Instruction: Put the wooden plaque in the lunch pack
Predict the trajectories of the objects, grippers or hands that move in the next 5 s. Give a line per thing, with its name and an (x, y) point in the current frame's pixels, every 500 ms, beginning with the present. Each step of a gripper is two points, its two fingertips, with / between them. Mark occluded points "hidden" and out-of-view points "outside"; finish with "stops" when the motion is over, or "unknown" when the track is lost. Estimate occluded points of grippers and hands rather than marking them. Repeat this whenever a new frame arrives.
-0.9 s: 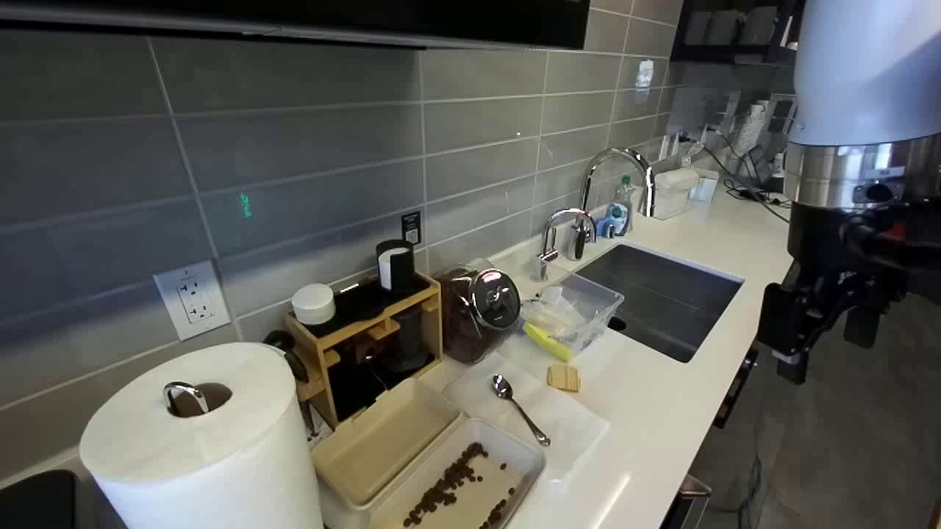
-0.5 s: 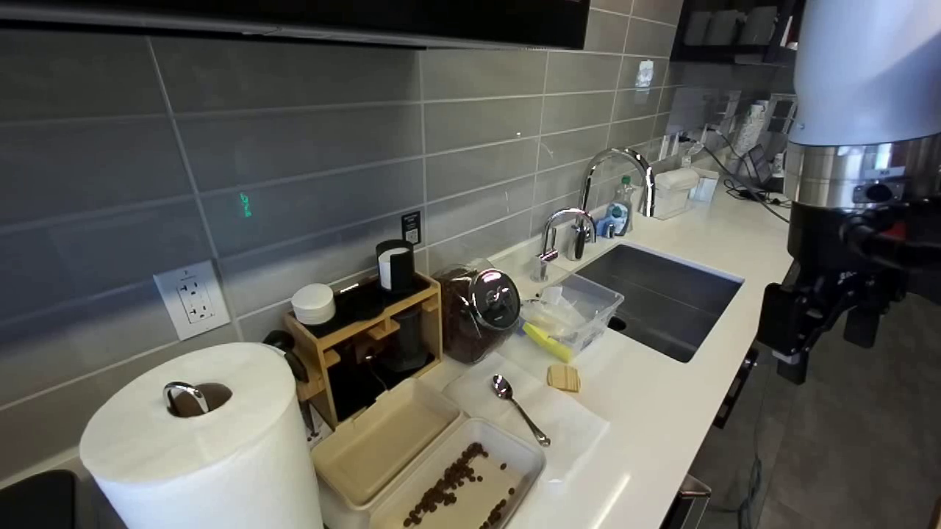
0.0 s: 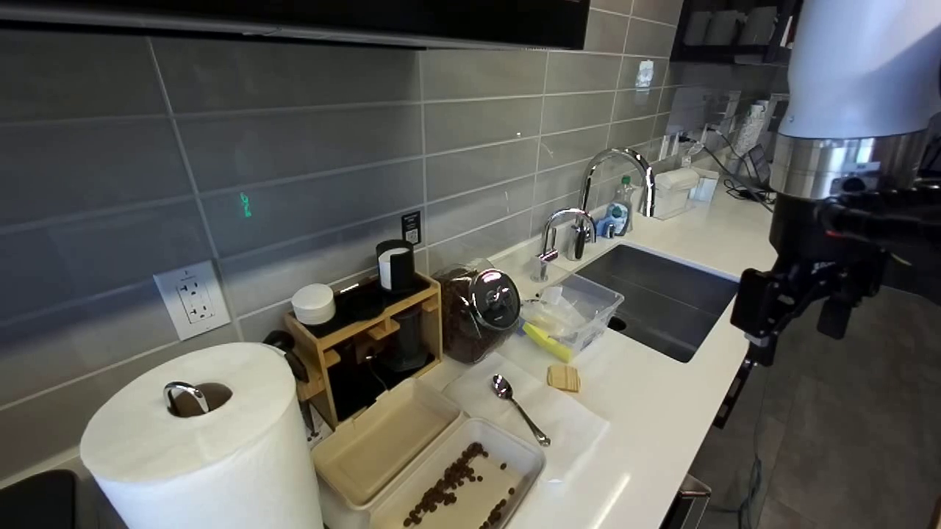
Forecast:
gripper: (826, 333)/(763, 359) (715, 330)/(656, 336) (662, 343)/(610, 351) (628, 358)/(579, 364) (607, 369)/(561, 374) (599, 367)/(554, 369) (582, 374)/(540, 373) (580, 377)/(539, 374) (572, 374)/(543, 370) (586, 374)/(557, 372) (578, 382)/(548, 384)

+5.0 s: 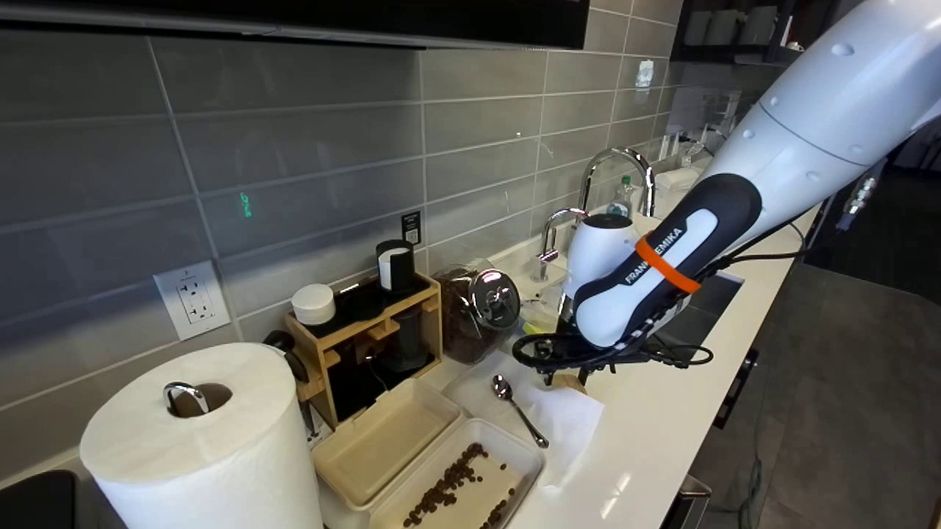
small wooden plaque: (566, 381) (537, 368) (529, 363) hidden hidden hidden hidden (412, 422) stops
gripper: (578, 382)/(548, 384) (547, 354)/(517, 358) (526, 359)/(498, 365) (477, 377)/(448, 389) (431, 385)/(401, 400) (416, 391)/(387, 406) (417, 393)/(389, 409) (421, 398)/(393, 415) (425, 391)/(388, 413) (465, 376)/(424, 398) (524, 383)/(482, 404)

